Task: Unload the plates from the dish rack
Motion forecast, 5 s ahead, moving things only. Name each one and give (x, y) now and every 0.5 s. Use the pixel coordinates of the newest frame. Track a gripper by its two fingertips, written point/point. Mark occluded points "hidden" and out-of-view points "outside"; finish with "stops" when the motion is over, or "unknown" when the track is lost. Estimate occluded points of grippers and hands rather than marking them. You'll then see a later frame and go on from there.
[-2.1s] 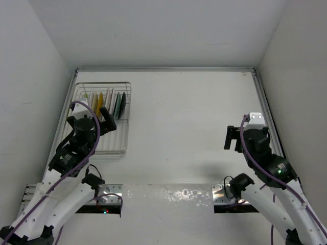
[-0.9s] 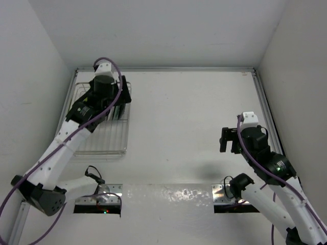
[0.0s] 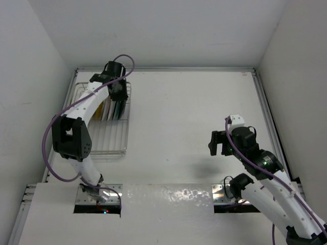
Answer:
black plate: (122, 105) (122, 102) (123, 94) (133, 87) (152, 86) (161, 101) (163, 104) stops
robot's left gripper: (123, 100)/(126, 100) (124, 102)/(125, 102) (125, 89)/(126, 89) (157, 80)/(158, 80) (163, 91)/(164, 91) (170, 107)/(171, 107) (165, 103)/(178, 112) (124, 71)/(133, 70) (121, 89)/(126, 89) (116, 97)/(122, 98) (116, 101)/(122, 101)
robot's right gripper: (209, 144)/(228, 142) (208, 145)/(226, 142) (207, 144)/(226, 141) (212, 124)/(232, 127) (231, 114)/(252, 121) (235, 120)/(257, 126) (230, 124)/(252, 128) (224, 126)/(245, 129) (218, 128)/(238, 130) (215, 129)/(235, 131) (213, 129)/(233, 130)

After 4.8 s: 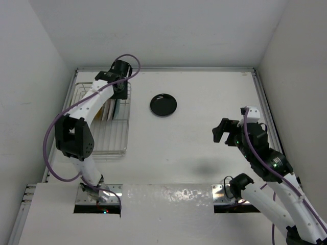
teal patterned plate: (117, 106) (117, 106) (117, 103) (121, 87) (129, 76) (157, 93) (161, 99) (162, 103) stops
robot's left gripper: (115, 99)/(121, 99) (118, 103)/(122, 103) (119, 100)/(120, 100) (123, 85)/(125, 85) (139, 69)/(141, 70) (165, 91)/(166, 91) (168, 101)/(169, 102) (169, 103)/(176, 106) (152, 99)/(169, 104) (97, 90)/(119, 86) (112, 91)/(118, 91)
robot's right gripper: (214, 129)/(234, 130) (213, 129)/(233, 130) (212, 129)/(232, 130) (212, 129)/(232, 130) (215, 127)/(235, 129) (221, 127)/(241, 130) (222, 128)/(243, 130) (222, 128)/(243, 130) (222, 128)/(243, 131) (204, 133)/(222, 131) (198, 135)/(215, 133)

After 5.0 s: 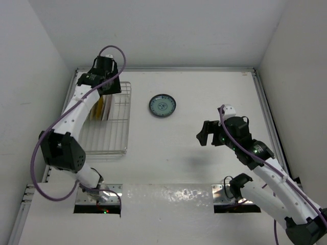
white plate with orange sunburst: (111, 104) (111, 104) (111, 104) (113, 102) (129, 79) (148, 91) (170, 110) (184, 112) (196, 108) (204, 109) (201, 107)
robot's left gripper: (112, 91)/(118, 91) (112, 94)/(117, 93) (112, 97)/(116, 97) (114, 98)/(115, 98) (123, 71)/(124, 71) (168, 96)/(169, 96) (178, 119)/(179, 120) (181, 128)/(181, 129) (175, 121)/(183, 137) (142, 101)/(162, 108) (93, 90)/(114, 83)
robot's right gripper: (198, 135)/(215, 133) (198, 136)/(216, 133) (198, 136)/(216, 134) (198, 136)/(215, 134) (202, 133)/(221, 133) (218, 100)/(238, 107) (192, 93)/(211, 93) (187, 118)/(189, 118) (207, 111)/(207, 111) (213, 118)/(213, 119) (210, 107)/(221, 117)

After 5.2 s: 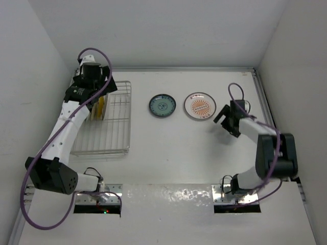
white plate with dark line pattern: (106, 104) (106, 104) (106, 104) (106, 100) (112, 85) (151, 104) (166, 116) (178, 115) (196, 105) (201, 108) (200, 106)
robot's left gripper: (93, 91)/(112, 85) (103, 93)/(112, 91) (108, 98)/(111, 97) (107, 96)/(108, 95) (113, 70)/(114, 70) (161, 117)/(161, 117) (178, 133)/(178, 134) (178, 132)/(180, 140) (164, 127)/(173, 142) (114, 101)/(138, 102) (103, 100)/(123, 94)
robot's right gripper: (216, 122)/(230, 132) (204, 133)/(220, 138) (203, 134)/(219, 139) (204, 133)/(219, 138) (205, 130)/(221, 136) (202, 83)/(213, 90) (181, 117)/(190, 121) (187, 119)/(187, 119) (211, 111)/(211, 111) (211, 113)/(213, 115) (202, 109)/(213, 118)

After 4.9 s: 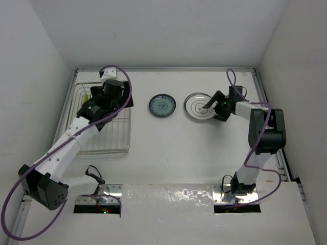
yellow patterned plate: hidden (101, 105) (101, 105) (101, 105) (101, 106) (110, 98) (136, 91) (165, 121) (168, 125) (172, 110) (168, 106)
robot's left gripper: (105, 101)/(127, 98) (94, 97)/(113, 88) (95, 99)/(105, 94) (98, 100)/(105, 98) (101, 100)/(103, 99) (107, 85)/(108, 85) (147, 97)/(148, 97) (178, 136)/(178, 137) (180, 137)/(181, 140) (166, 131)/(176, 147) (124, 105)/(147, 106)
robot's right gripper: (204, 108)/(214, 117) (203, 113)/(214, 122) (199, 120)/(213, 126) (198, 129)/(212, 134) (198, 129)/(212, 134) (200, 131)/(214, 136) (200, 102)/(211, 109) (189, 106)/(198, 111) (178, 126)/(179, 126) (183, 112)/(183, 112) (178, 107)/(178, 107)

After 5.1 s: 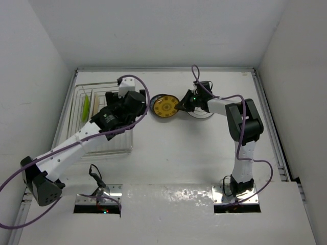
white plate with red characters: (91, 106) (91, 106) (91, 106) (91, 106) (91, 106) (89, 103) (95, 97) (135, 82) (160, 111) (167, 121) (170, 121)
robot's left gripper: (118, 105)/(140, 104) (94, 102)/(115, 95) (88, 99)/(101, 93) (90, 97)/(97, 94) (89, 99)/(92, 97) (90, 97)/(91, 97) (80, 82)/(81, 81) (133, 71)/(134, 72) (170, 114)/(170, 115) (179, 133)/(180, 134) (185, 135)/(185, 136)
robot's right gripper: (176, 107)/(176, 108) (163, 105)/(176, 110) (178, 116)/(193, 118) (181, 129)/(196, 130) (180, 130)/(195, 131) (181, 136)/(196, 136) (180, 134)/(195, 136) (180, 115)/(194, 116) (194, 88)/(205, 95) (179, 111)/(190, 115) (180, 118)/(180, 118)

